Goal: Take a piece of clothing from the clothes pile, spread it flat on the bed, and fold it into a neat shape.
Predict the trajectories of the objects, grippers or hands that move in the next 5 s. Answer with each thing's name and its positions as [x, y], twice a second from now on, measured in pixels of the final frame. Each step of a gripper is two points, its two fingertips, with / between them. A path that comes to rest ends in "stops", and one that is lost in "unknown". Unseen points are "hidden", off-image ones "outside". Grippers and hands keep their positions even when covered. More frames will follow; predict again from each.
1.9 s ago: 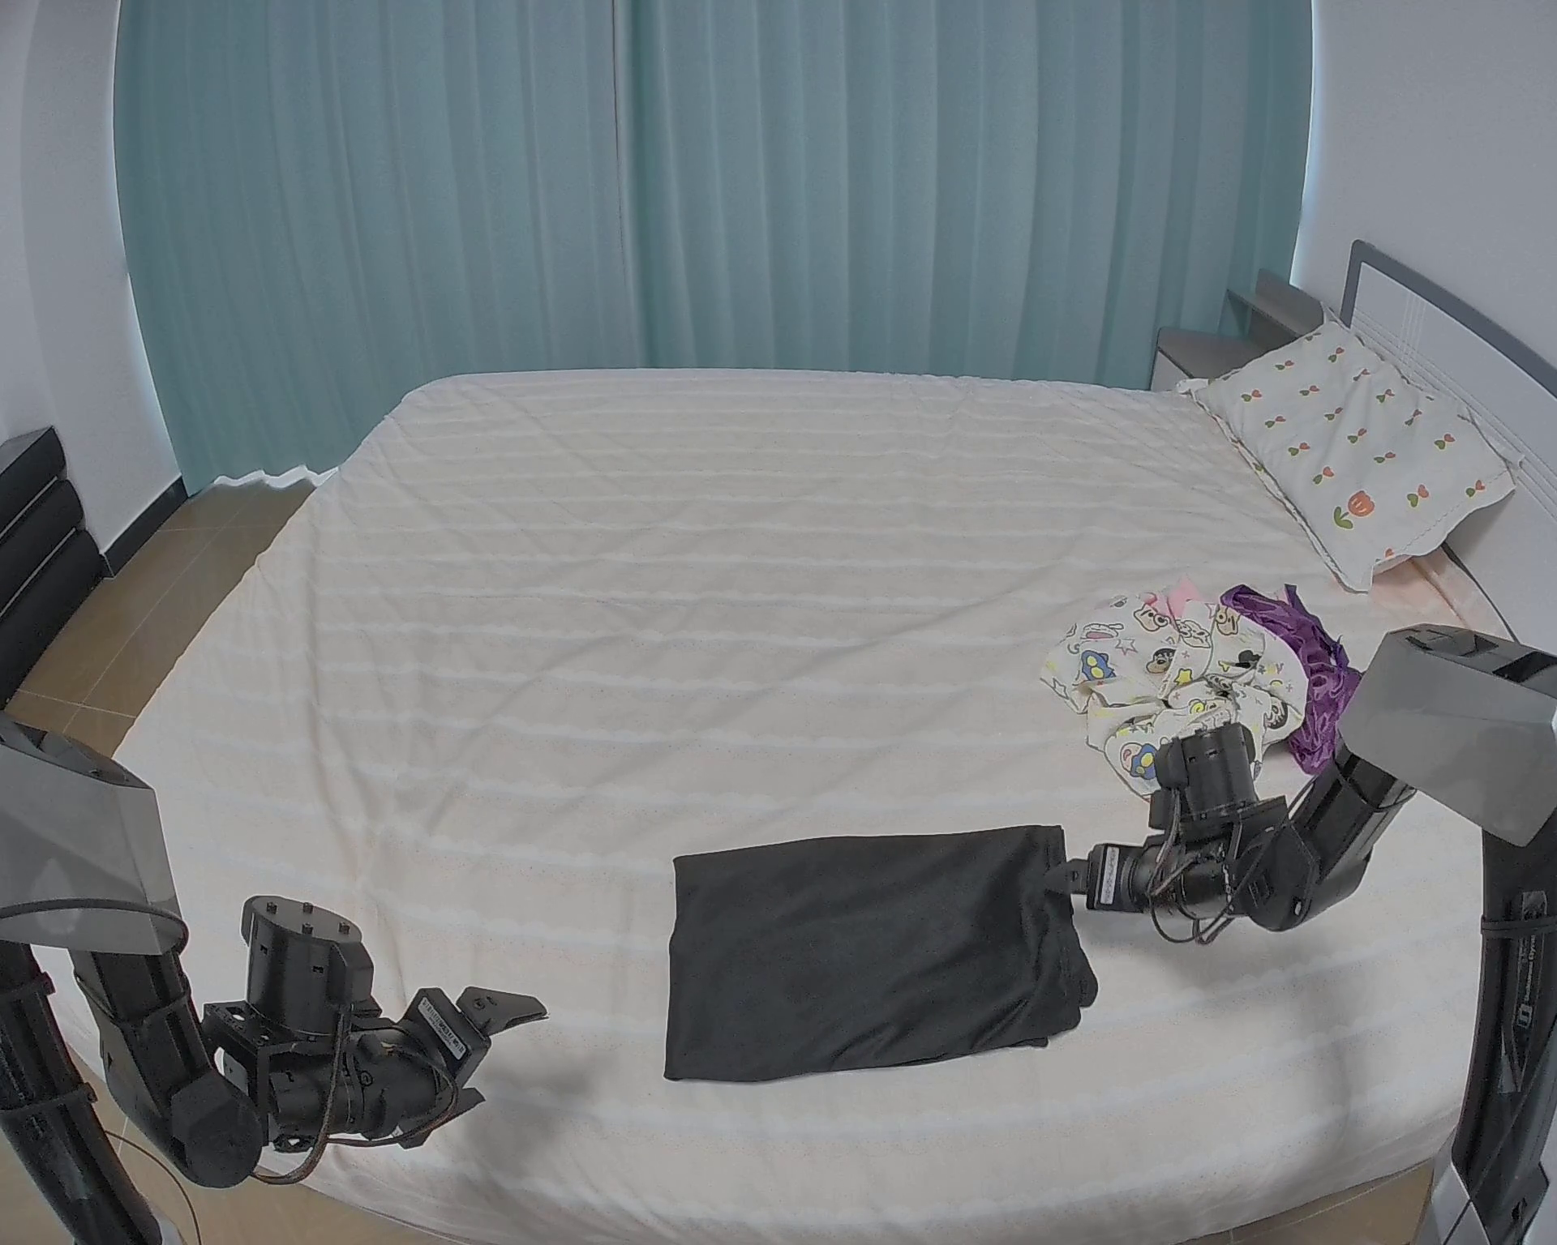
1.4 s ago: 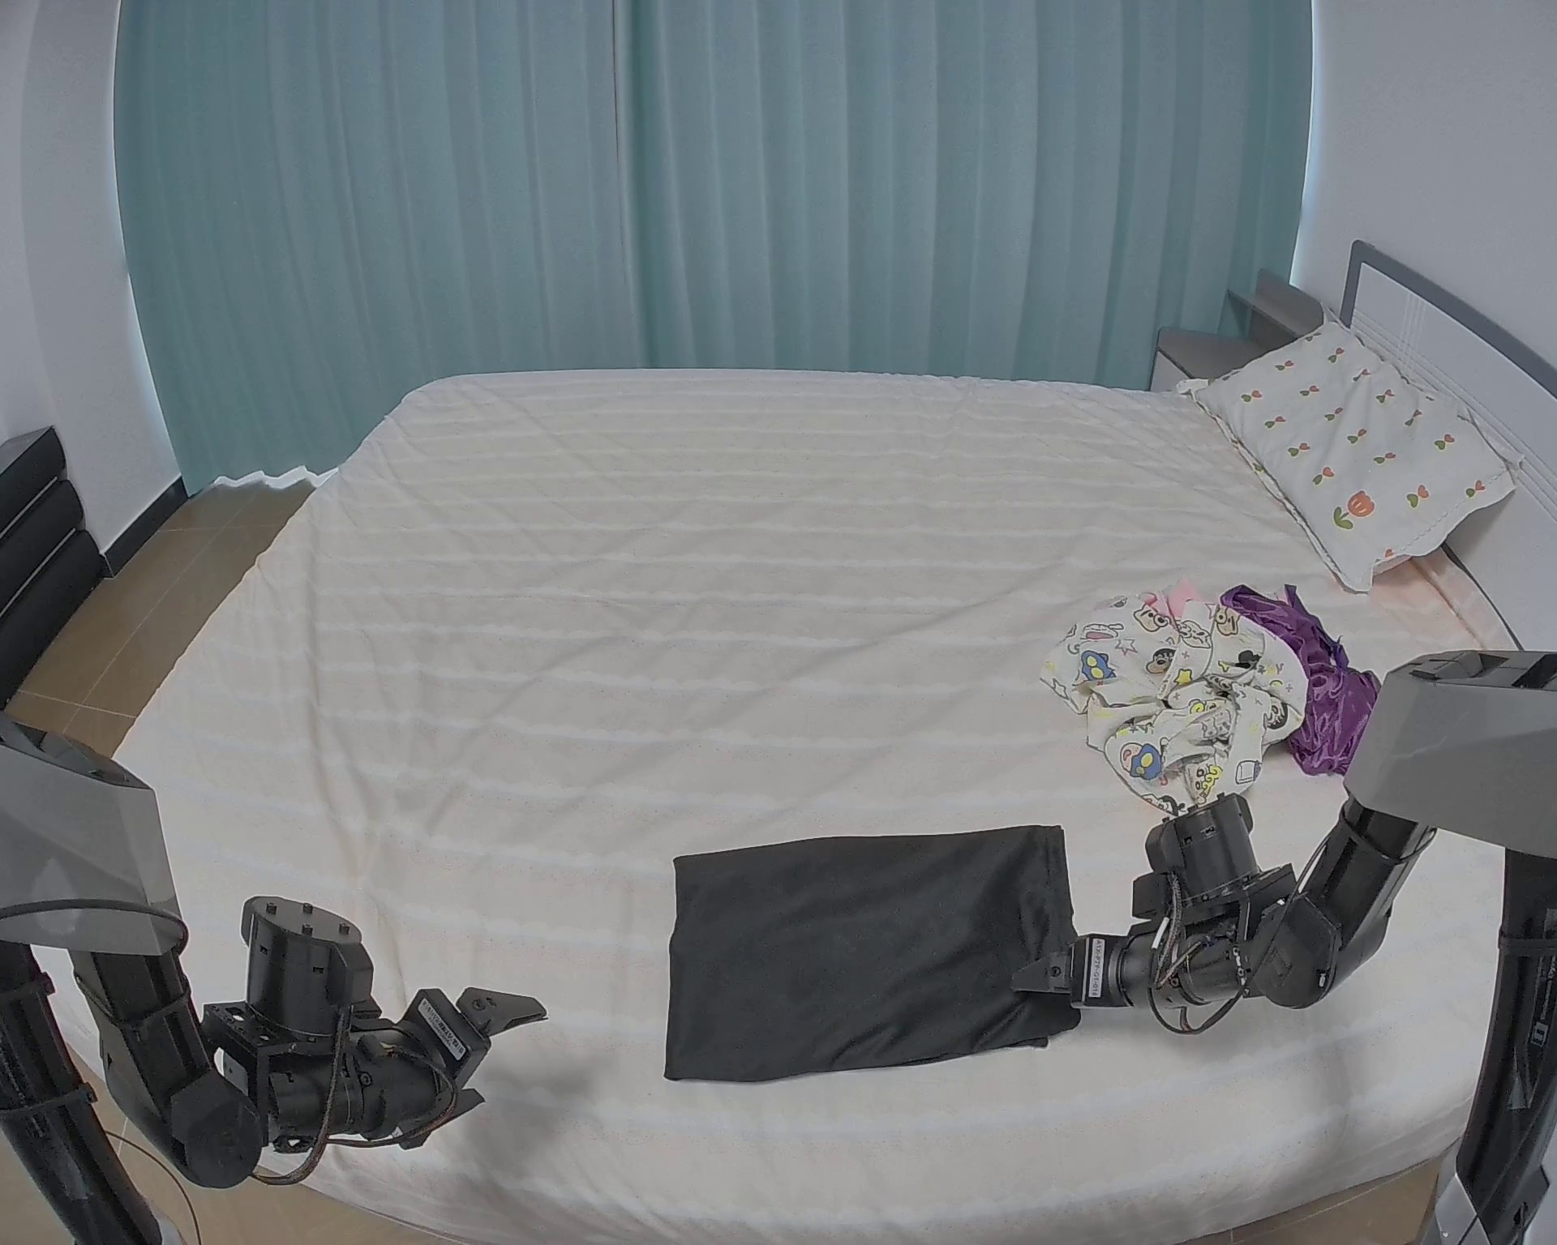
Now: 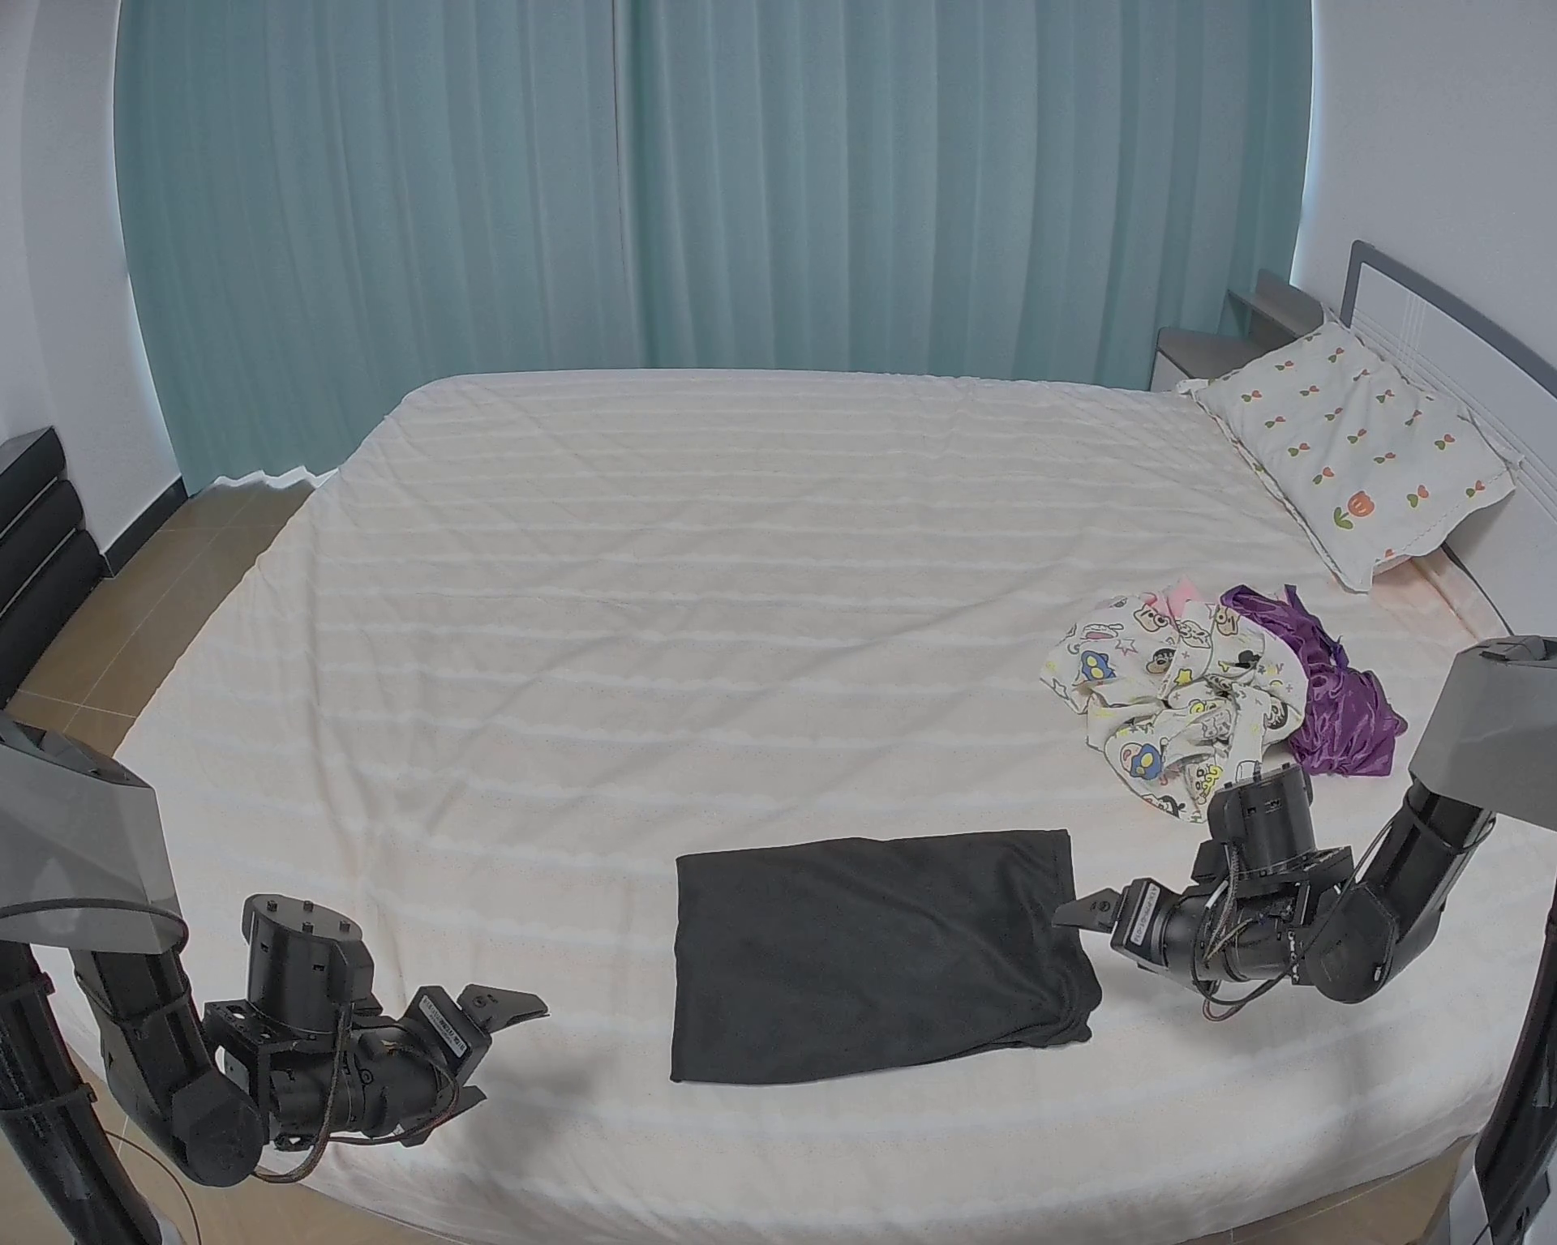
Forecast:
black folded garment: [881, 956] [830, 960] [780, 965] [749, 968] [749, 968] [738, 965] stops
robot's left gripper: [480, 1092]/[540, 1007] [482, 1091]/[543, 1007] [473, 1047]/[538, 965] [501, 910]/[582, 850] [539, 884]/[606, 842] [537, 872]/[542, 869] [509, 886]/[553, 856] [489, 945]/[569, 896] [507, 1027]/[602, 1020] [504, 1059]/[601, 1056] [527, 1060]/[533, 1060]

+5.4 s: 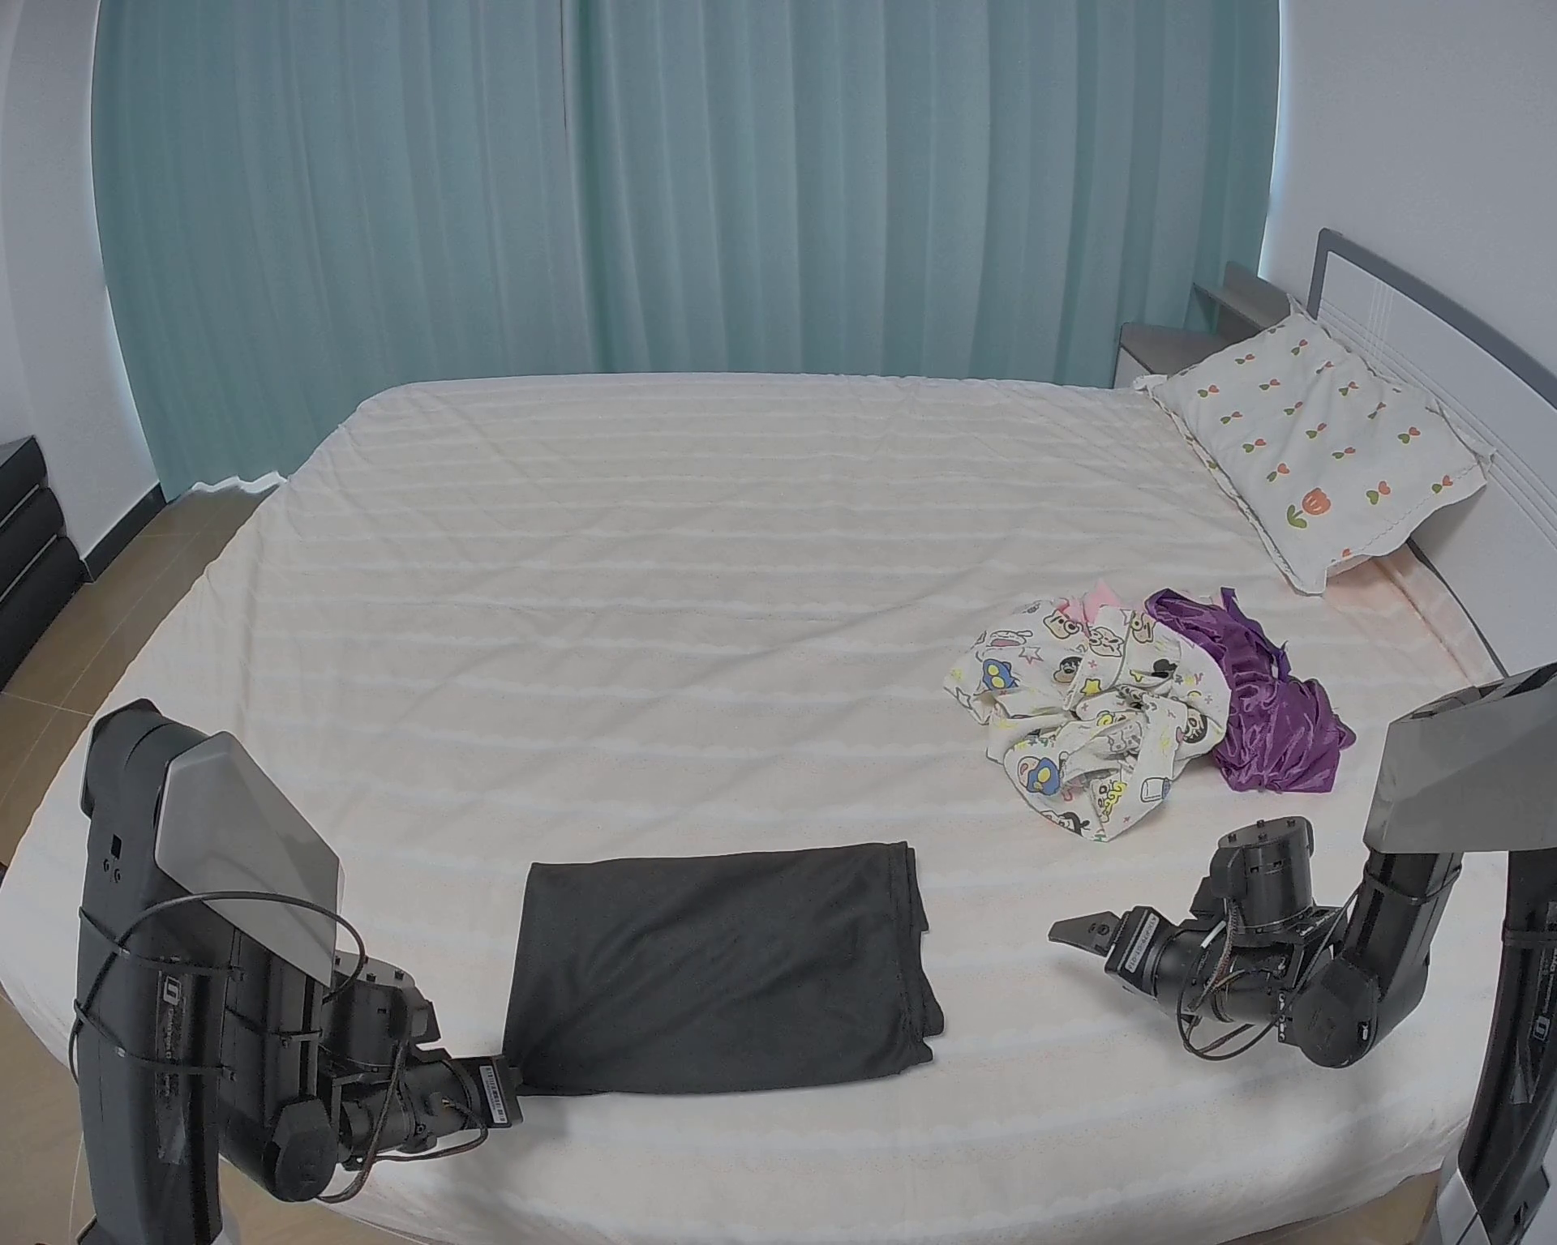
robot's left gripper: [508, 1075]/[513, 1075] [461, 1080]/[554, 1059] [462, 1048]/[537, 996] [462, 1042]/[533, 985] [464, 1041]/[535, 984] [483, 921]/[550, 860] [513, 893]/[585, 842] [538, 877]/[542, 874] [528, 875]/[532, 872] [489, 905]/[563, 847] [462, 952]/[534, 887]
robot's right gripper: [1056, 928]/[1127, 979] [1040, 901]/[1111, 951] [917, 815]/[998, 865] [863, 841]/[923, 873] [903, 847]/[907, 850] [908, 842]/[912, 845] [907, 842]/[911, 845] [908, 842]/[912, 845] [901, 836]/[922, 850] [886, 820]/[961, 874] [892, 873]/[976, 917]

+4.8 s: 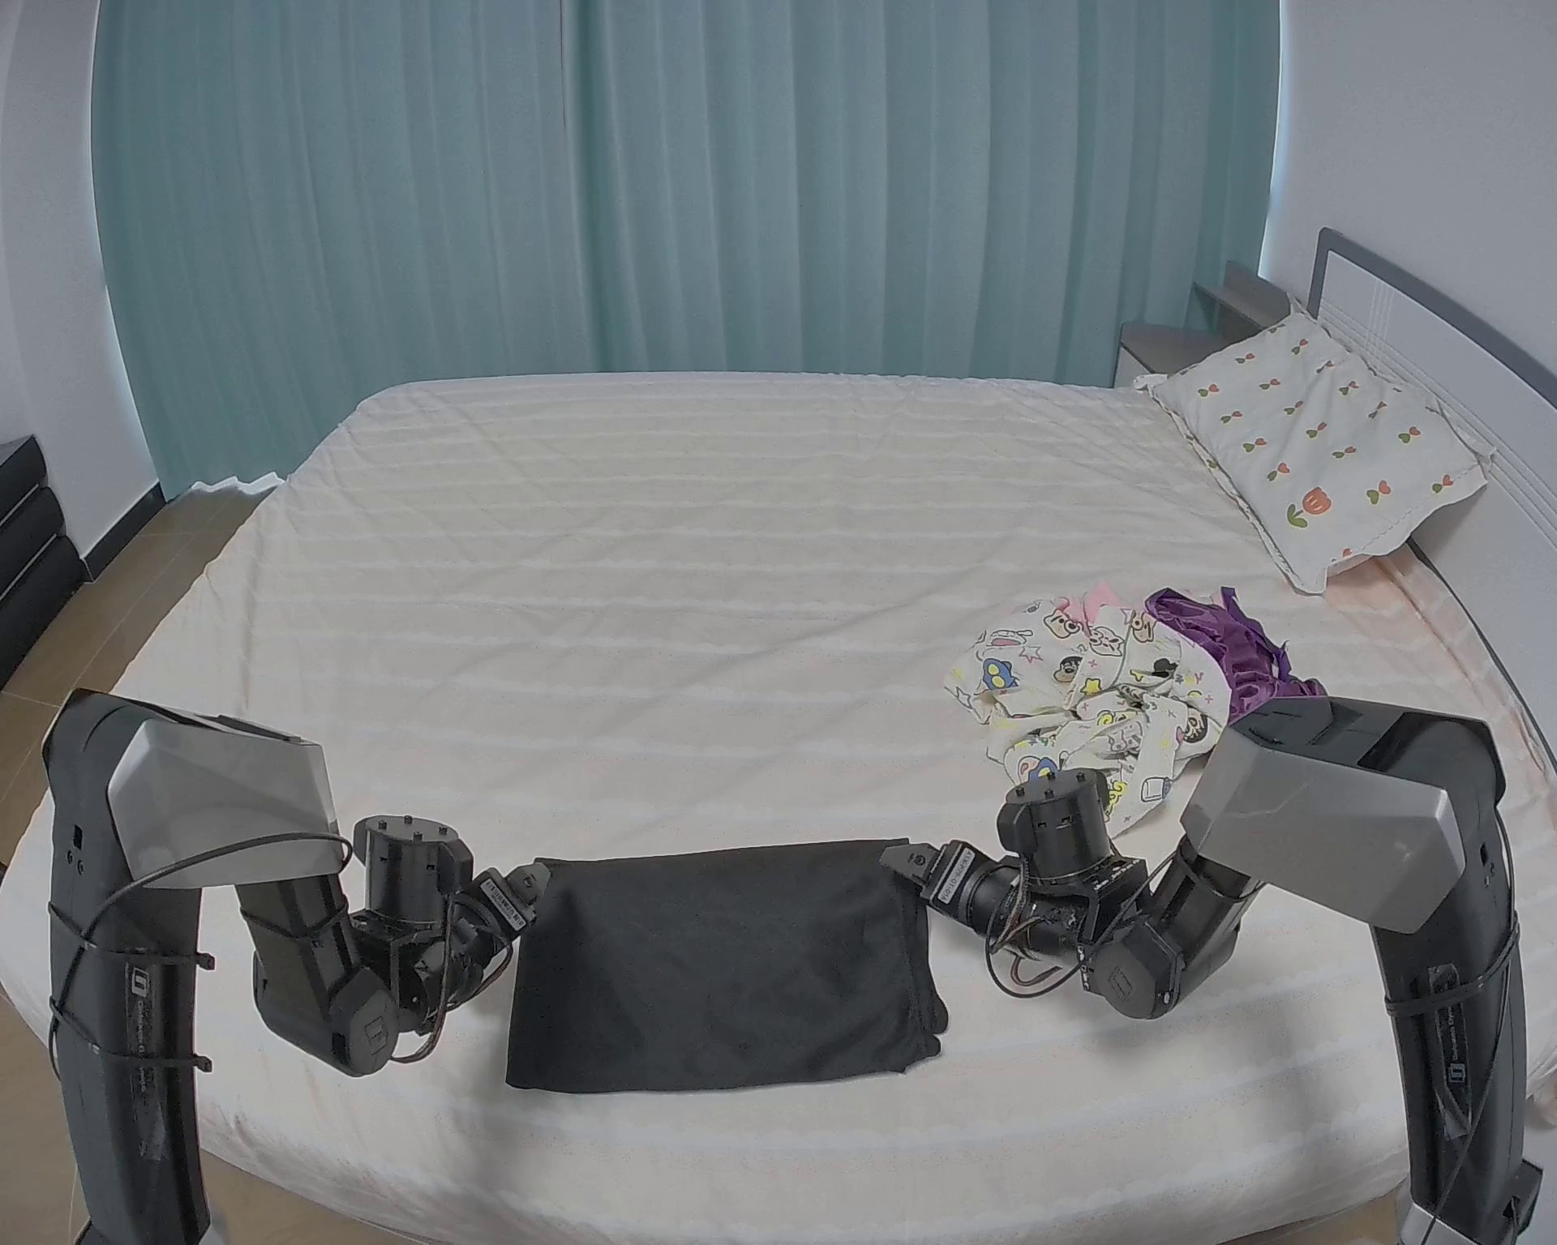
black folded garment: [725, 968] [727, 912] [727, 881] [731, 875] [735, 873] [737, 900] [736, 948] [735, 968] stops
robot's left gripper: [467, 932]/[542, 871] [471, 988]/[547, 926] [481, 1002]/[559, 943] [481, 1003]/[559, 944] [478, 988]/[555, 927] [465, 963]/[537, 899] [500, 964]/[575, 906] [512, 954]/[600, 921] [554, 957]/[641, 928] [568, 945]/[577, 942] [551, 944]/[575, 935]
robot's right gripper: [892, 853]/[970, 904] [886, 906]/[978, 934] [873, 925]/[946, 940] [915, 948]/[920, 949] [883, 910]/[973, 933] [946, 886]/[1033, 933] [955, 891]/[1037, 938] stops

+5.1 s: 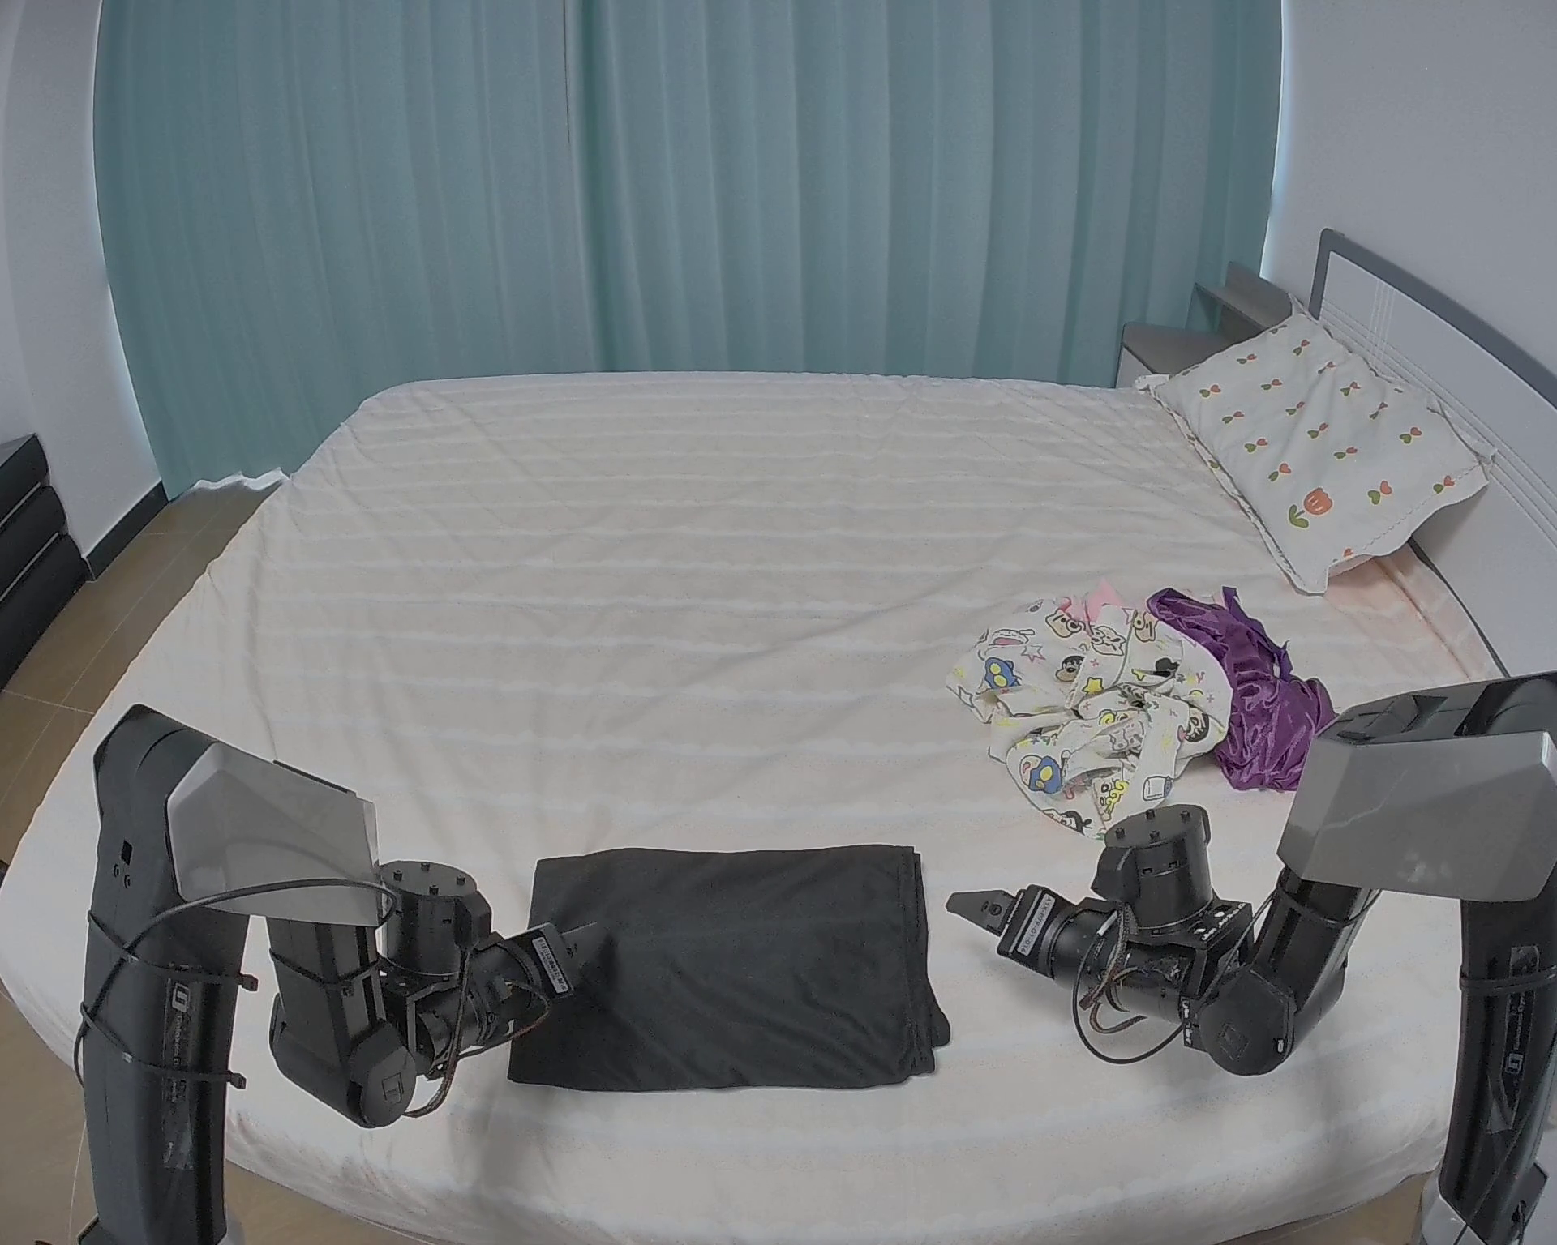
black folded garment: [727, 968] [727, 968] [727, 968] [727, 968] [725, 968] [698, 970] [677, 974] [672, 987] stops
robot's left gripper: [535, 950]/[592, 930] [527, 959]/[619, 932] [556, 960]/[598, 950] [555, 957]/[563, 955] [538, 951]/[546, 949] [501, 942]/[509, 940] [477, 945]/[484, 942] [470, 962]/[478, 959] [417, 988]/[484, 926] [395, 993]/[450, 921] [393, 997]/[448, 924]
robot's right gripper: [956, 898]/[1037, 944] [956, 898]/[1038, 944] [957, 896]/[1039, 942] [958, 896]/[1039, 942] [960, 888]/[1040, 935] [962, 894]/[1042, 941] [961, 896]/[1042, 942] [961, 896]/[1042, 942] [905, 862]/[989, 908] [787, 878]/[878, 910] [787, 890]/[876, 906]

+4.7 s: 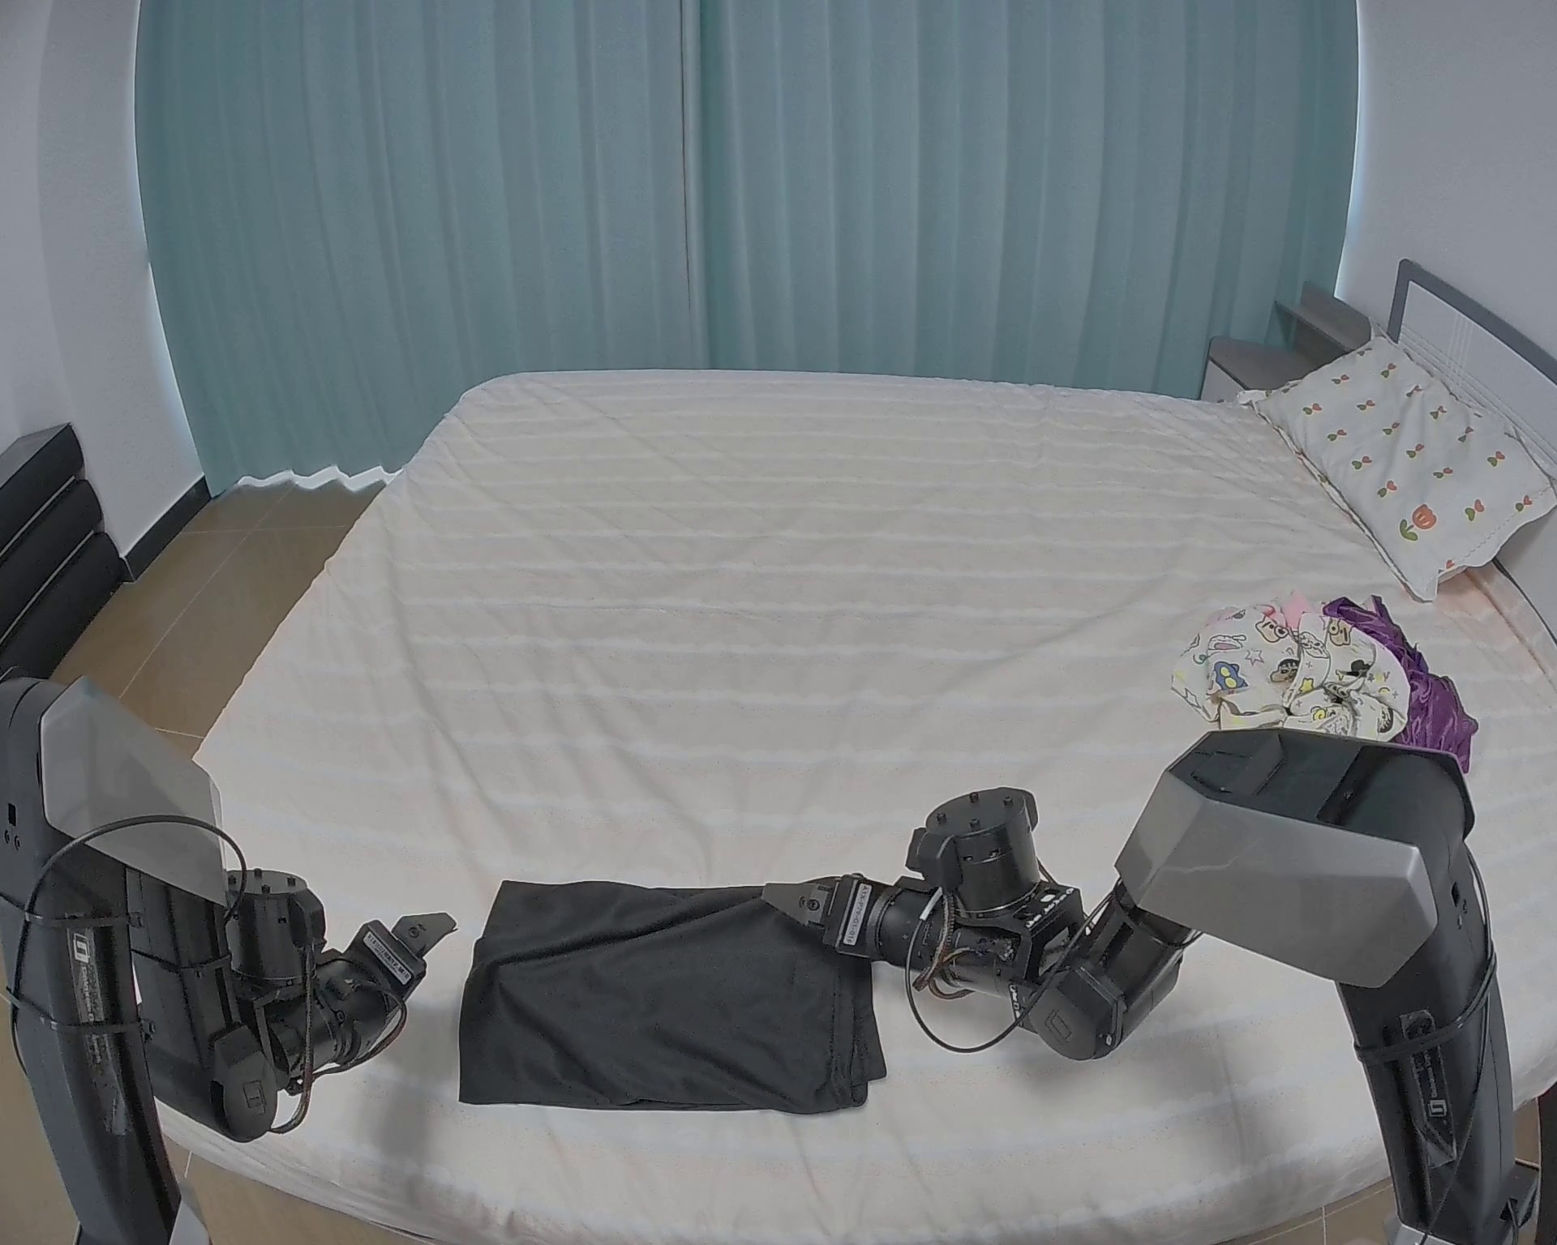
black folded garment: [674, 995] [674, 995] [678, 994] [684, 984] [684, 954] [685, 926] [687, 913] [689, 916] stops
robot's left gripper: [393, 995]/[448, 922] [393, 997]/[447, 924] [392, 999]/[447, 927] [393, 1002]/[448, 930] [402, 1012]/[460, 942] [404, 1017]/[462, 948] [404, 1018]/[463, 949] [404, 1021]/[464, 952] [404, 1021]/[464, 952] [374, 956]/[437, 889] [293, 853]/[352, 790]
robot's right gripper: [774, 884]/[865, 907] [793, 885]/[874, 900] [866, 879]/[870, 881] [863, 869]/[895, 879] [846, 910]/[936, 929] [817, 963]/[909, 967] [863, 982]/[869, 982] [882, 1009]/[887, 1008] [852, 1018]/[926, 1008] [952, 893]/[1049, 897] [1191, 786]/[1275, 797]

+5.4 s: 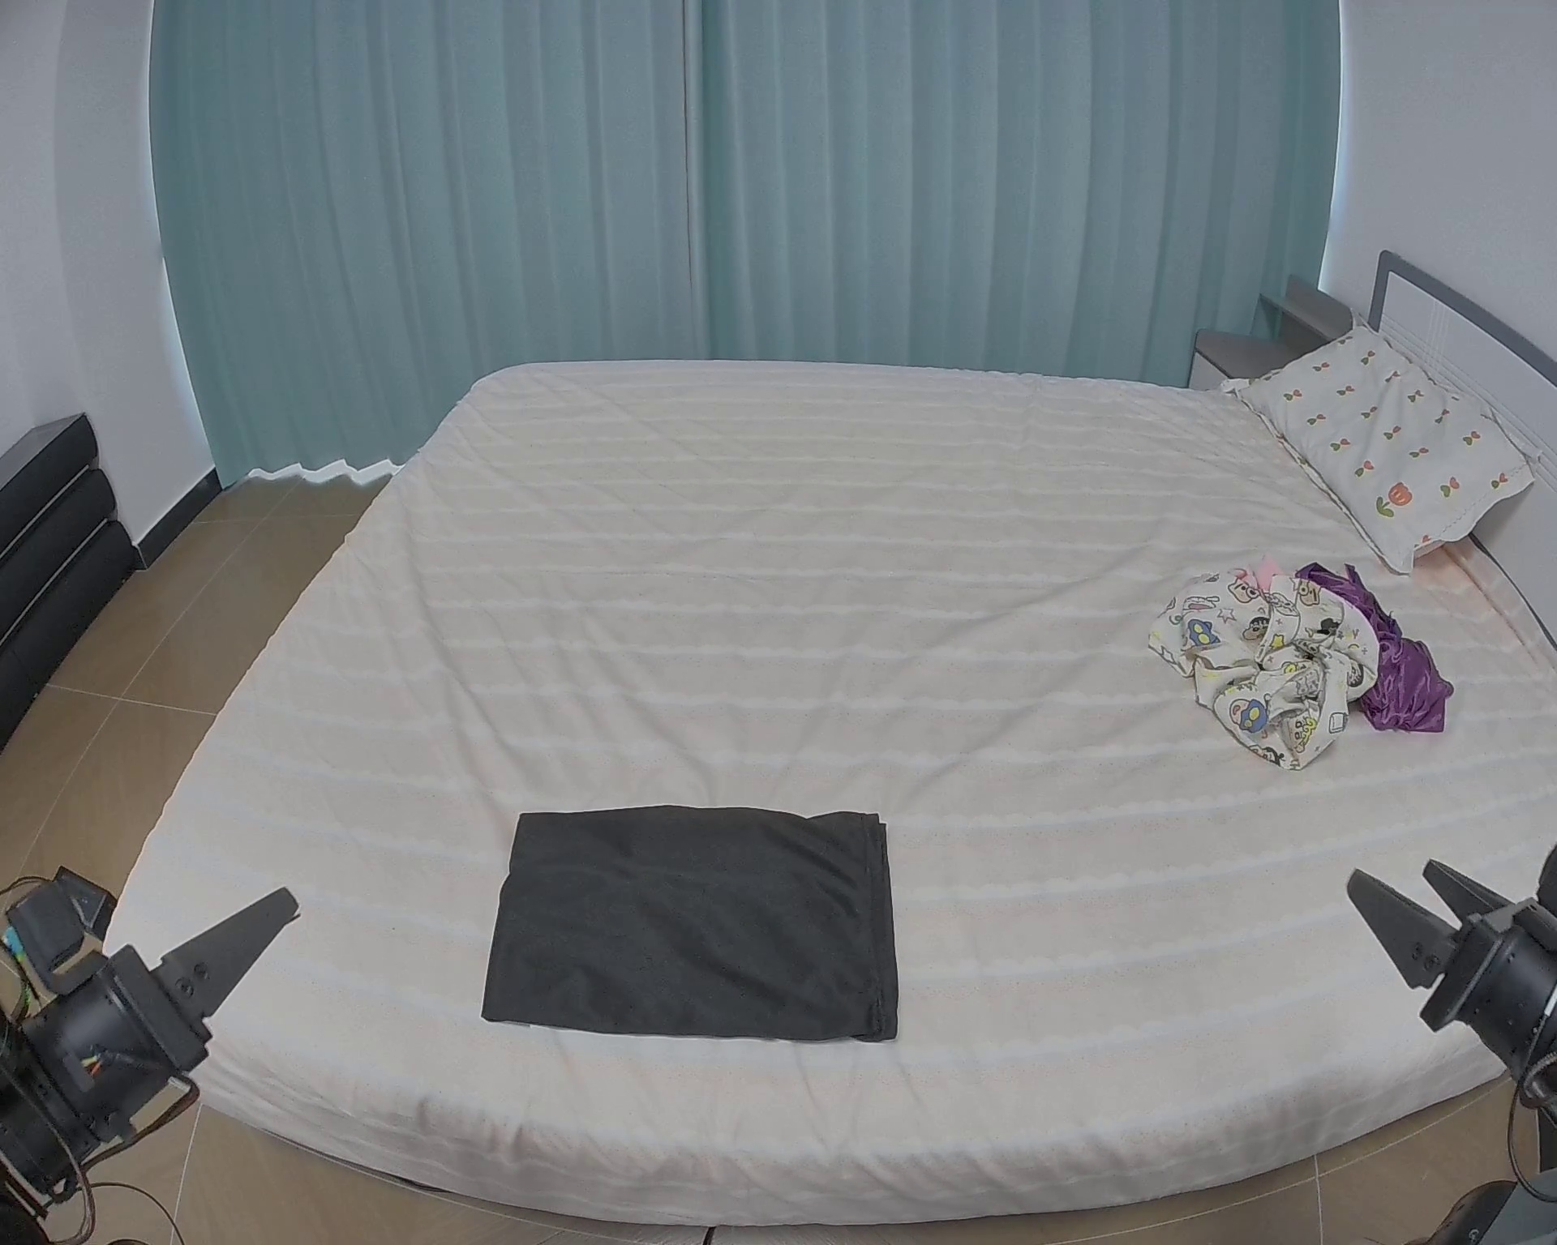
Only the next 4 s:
robot's left gripper: [238, 926]/[286, 895] [200, 1060]/[243, 1093] [94, 1038]/[181, 1093] [29, 1011]/[142, 1061] [38, 1018]/[146, 1065] [83, 1040]/[195, 1106] stops
robot's right gripper: [1359, 870]/[1429, 864] [1469, 996]/[1533, 970] [1479, 1030]/[1555, 977] [1469, 1044]/[1555, 974] [1462, 1049]/[1546, 994] stops

